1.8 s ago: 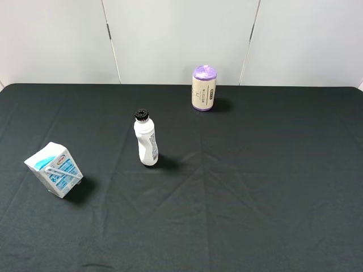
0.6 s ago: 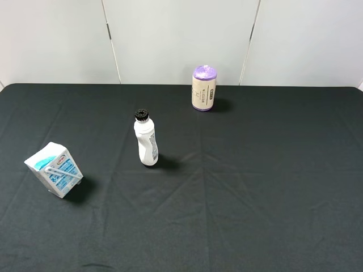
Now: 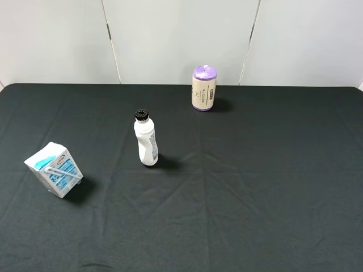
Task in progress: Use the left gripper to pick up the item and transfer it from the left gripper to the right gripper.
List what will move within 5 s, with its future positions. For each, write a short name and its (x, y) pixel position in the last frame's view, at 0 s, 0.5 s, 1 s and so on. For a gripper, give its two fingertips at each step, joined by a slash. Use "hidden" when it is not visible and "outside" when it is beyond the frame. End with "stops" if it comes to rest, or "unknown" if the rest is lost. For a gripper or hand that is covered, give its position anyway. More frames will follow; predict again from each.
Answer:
white and blue milk carton: (54, 169) (54, 169) (54, 169) (54, 169) (54, 169) (54, 169) (54, 169) (53, 169) (50, 166) (48, 163) (38, 145)
left gripper: outside outside outside (55, 164)/(24, 147) (71, 174)/(43, 157) (76, 181)/(48, 162) (77, 180)/(50, 162) (68, 177)/(52, 167) (66, 173)/(49, 164) (64, 170)/(47, 160) (56, 152)/(37, 144)

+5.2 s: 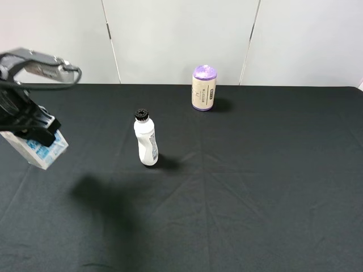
white and blue milk carton: (33, 137) (32, 99) (60, 77) (90, 75) (119, 73) (151, 79) (168, 87) (168, 86) (169, 88) (171, 85) (174, 82)
left gripper: (52, 143)/(33, 136) (53, 106)/(30, 100) (80, 81)/(57, 80) (109, 78)/(86, 79) (138, 75)/(115, 79) (169, 80)/(146, 84) (187, 86)/(163, 90) (187, 85)/(164, 89) (188, 87)/(164, 91) (190, 84)/(166, 88) (192, 81)/(168, 85)

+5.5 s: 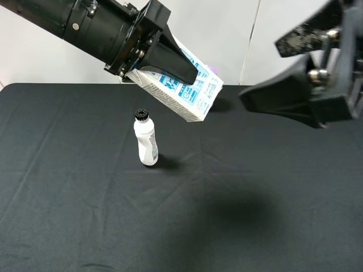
white and blue milk carton: (176, 79) (178, 74) (185, 61) (188, 52) (188, 52) (186, 54) stops
left gripper: (195, 78)/(170, 83) (197, 73)/(172, 78) (207, 59)/(180, 69) (215, 49)/(186, 62) (214, 48)/(186, 62) (212, 51)/(184, 63) (213, 50)/(182, 65) (218, 41)/(180, 67) (221, 35)/(178, 69) (207, 28)/(165, 59) (163, 23)/(122, 42)
right gripper: (242, 100)/(278, 49) (198, 102)/(233, 46) (182, 102)/(216, 45) (179, 105)/(213, 47) (177, 106)/(211, 47) (177, 101)/(206, 52) (180, 93)/(200, 59) stops

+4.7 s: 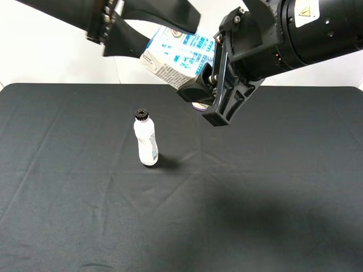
white and blue milk carton: (185, 56) (185, 56) (185, 56) (185, 56) (184, 55) (183, 55) (187, 58) (215, 79) (251, 108) (256, 123) (257, 134)
left gripper: (197, 24)/(157, 53) (128, 18)/(85, 31) outside outside outside outside outside outside outside outside outside
right gripper: (179, 94)/(200, 60) (179, 94)/(200, 60) (179, 94)/(200, 60) (178, 94)/(199, 60) (178, 94)/(199, 60) (177, 94)/(198, 60) (178, 96)/(200, 63) (204, 110)/(227, 84) (239, 130)/(263, 112) (245, 141)/(267, 126) (247, 151)/(269, 138)

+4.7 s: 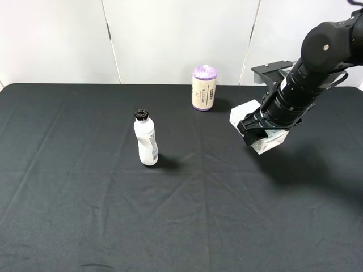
white and blue milk carton: (259, 126) (256, 139) (254, 147) (252, 152) stops
right gripper: (248, 143)/(269, 129) (247, 155)/(268, 143) (246, 164)/(267, 151) (242, 167)/(270, 154) (237, 167)/(276, 152) (253, 144)/(296, 131) (286, 121)/(338, 107) outside outside outside outside

